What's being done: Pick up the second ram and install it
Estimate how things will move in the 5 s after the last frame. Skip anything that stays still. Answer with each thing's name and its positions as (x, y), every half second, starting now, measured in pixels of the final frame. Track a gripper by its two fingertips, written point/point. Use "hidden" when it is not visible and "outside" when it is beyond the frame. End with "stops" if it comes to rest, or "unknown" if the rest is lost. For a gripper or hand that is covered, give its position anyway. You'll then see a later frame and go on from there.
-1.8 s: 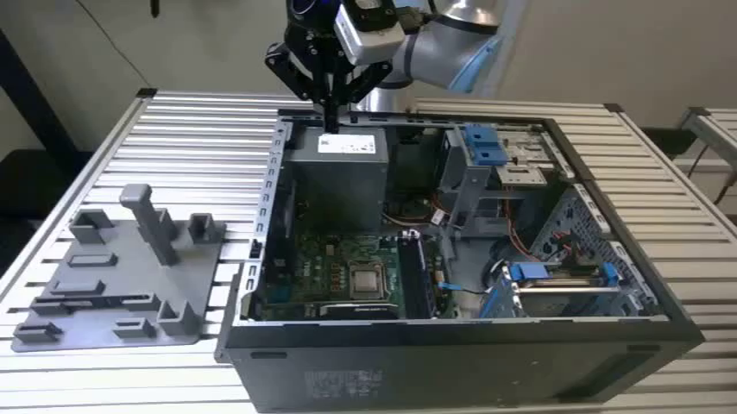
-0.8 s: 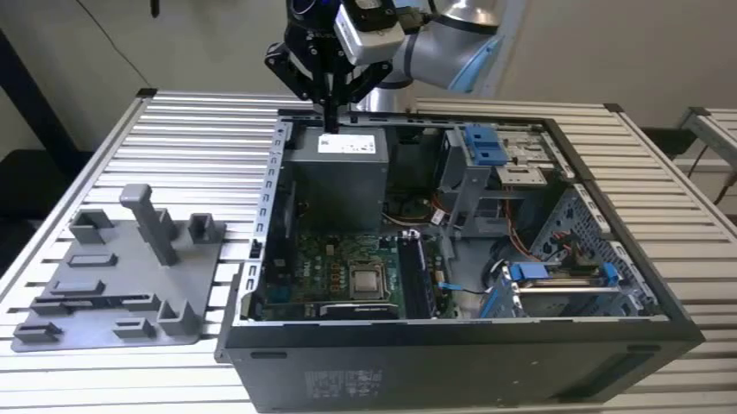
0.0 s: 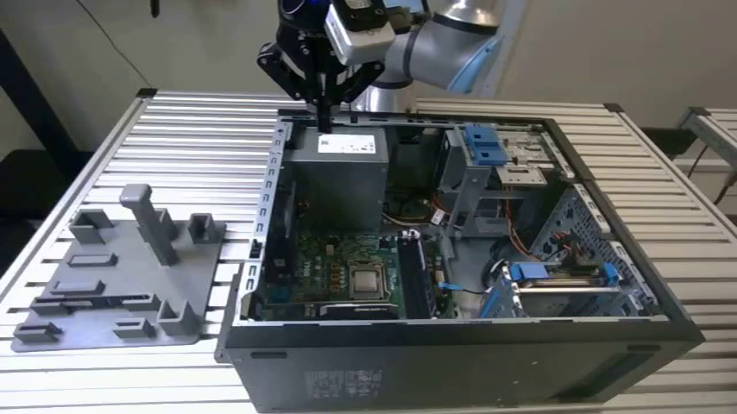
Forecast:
gripper: (325, 127)/(325, 127) (317, 128)/(317, 128) (309, 128)/(308, 128) (297, 128)/(296, 128) (285, 128)/(285, 128) (273, 128)/(272, 128) (261, 128)/(260, 128) (250, 128)/(249, 128) (237, 128)/(236, 128) (222, 128)/(222, 128) (207, 128)/(207, 128)

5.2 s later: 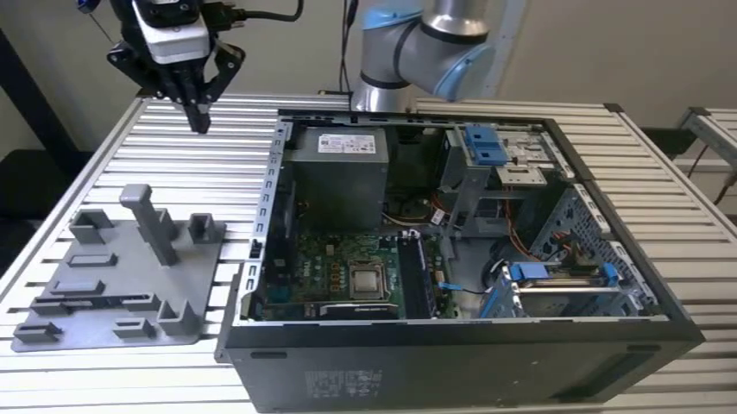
gripper: (201, 128)/(201, 128) (189, 128)/(188, 128) (183, 128)/(182, 128) (179, 128)/(178, 128) (175, 128)/(174, 128) (165, 128)/(165, 128) (151, 128)/(151, 128) (135, 128)/(134, 128) (119, 128)/(118, 128) (102, 128)/(101, 128) (86, 128)/(85, 128)

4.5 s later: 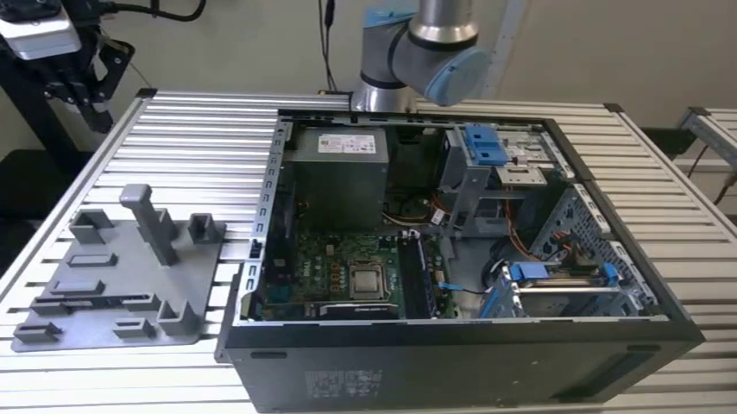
gripper: (102, 128)/(101, 128) (86, 128)/(85, 128) (74, 128)/(73, 128) (67, 128)/(66, 128) (65, 128)/(64, 128) (63, 130)/(63, 130) (58, 138)/(57, 138) (50, 147)/(50, 147) (42, 158)/(42, 158) (34, 168)/(34, 168) (26, 179)/(25, 179)

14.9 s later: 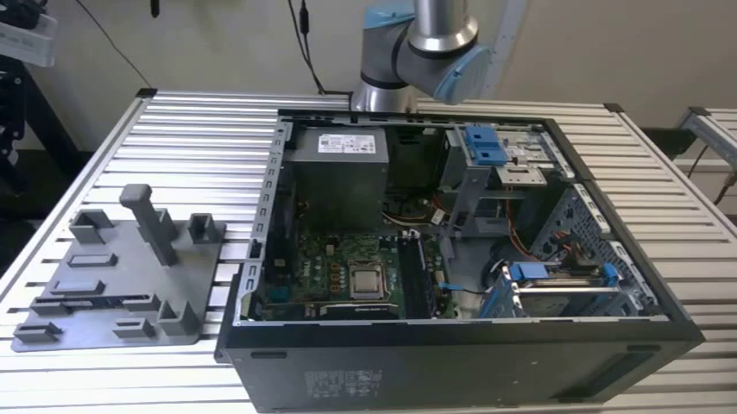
gripper: (14, 192)/(14, 193) (14, 193)/(13, 193) (14, 193)/(14, 194) (14, 193)/(14, 194) (16, 194)/(15, 194) (19, 195)/(18, 196) (19, 195)/(18, 196) (19, 195)/(18, 196) (23, 188)/(13, 203) (27, 181)/(8, 210) (27, 181)/(8, 210)

